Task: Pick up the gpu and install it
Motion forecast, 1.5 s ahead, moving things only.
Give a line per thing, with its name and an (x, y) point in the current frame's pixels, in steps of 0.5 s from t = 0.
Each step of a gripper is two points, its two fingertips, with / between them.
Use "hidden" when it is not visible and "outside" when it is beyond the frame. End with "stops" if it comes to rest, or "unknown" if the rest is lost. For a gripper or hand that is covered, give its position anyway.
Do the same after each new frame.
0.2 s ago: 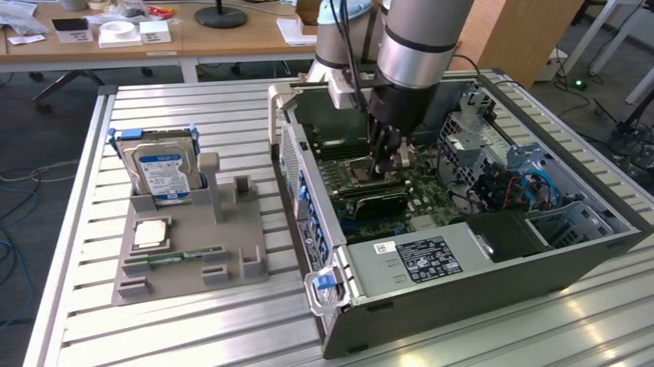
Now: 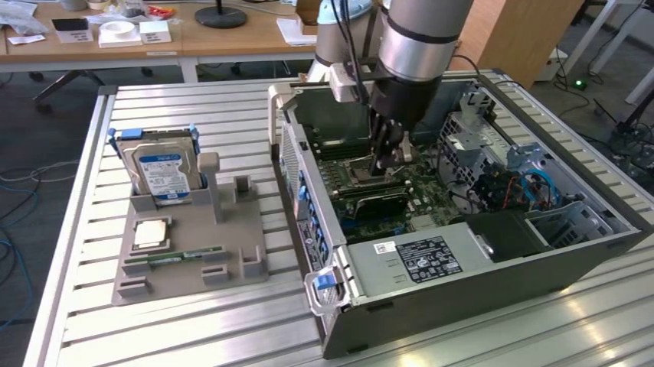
gripper: (375, 173)/(375, 173) (379, 162)/(379, 163) (382, 151)/(382, 151) (385, 142)/(385, 143)

